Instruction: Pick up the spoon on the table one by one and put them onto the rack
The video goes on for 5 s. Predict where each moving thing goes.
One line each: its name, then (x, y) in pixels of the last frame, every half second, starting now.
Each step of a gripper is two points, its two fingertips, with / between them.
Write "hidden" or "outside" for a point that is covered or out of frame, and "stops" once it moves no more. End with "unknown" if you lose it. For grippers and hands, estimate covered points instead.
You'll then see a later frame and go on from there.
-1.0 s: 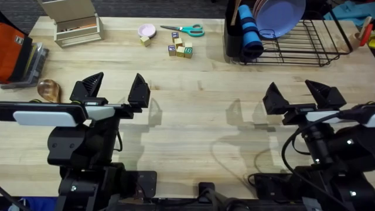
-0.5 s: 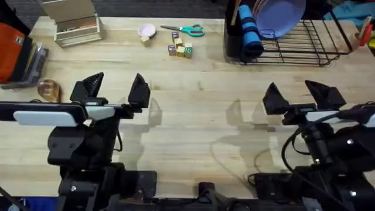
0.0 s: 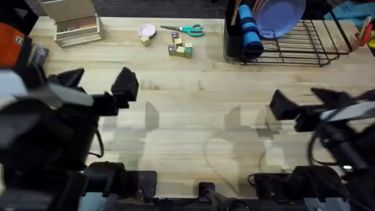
wooden spoon: (57, 103) (57, 103) (57, 103) (57, 103) (57, 103) (57, 103) (57, 103) (59, 102) (63, 99) (67, 96) (92, 50)
robot's left gripper: (82, 68)/(121, 67) (66, 32)/(111, 31) (37, 41)/(83, 29) outside/(36, 54) (13, 93)/(45, 70) (17, 103)/(46, 82) (34, 107)/(62, 91) (45, 110)/(71, 95) (61, 101)/(62, 100) (64, 92)/(64, 92) (95, 49)/(95, 49)
robot's right gripper: (282, 87)/(316, 86) (299, 54)/(339, 54) (299, 30)/(339, 30) (300, 26)/(341, 26) stops

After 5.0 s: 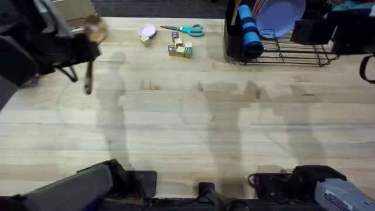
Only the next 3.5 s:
wooden spoon: (92, 50) (152, 28) (201, 14) (230, 4) (244, 3) (246, 6) (247, 15) (244, 14)
robot's left gripper: (95, 49)/(95, 49) (154, 28)/(154, 28) (213, 7)/(213, 7) outside outside outside (247, 20)/(247, 20) (234, 15)/(255, 17)

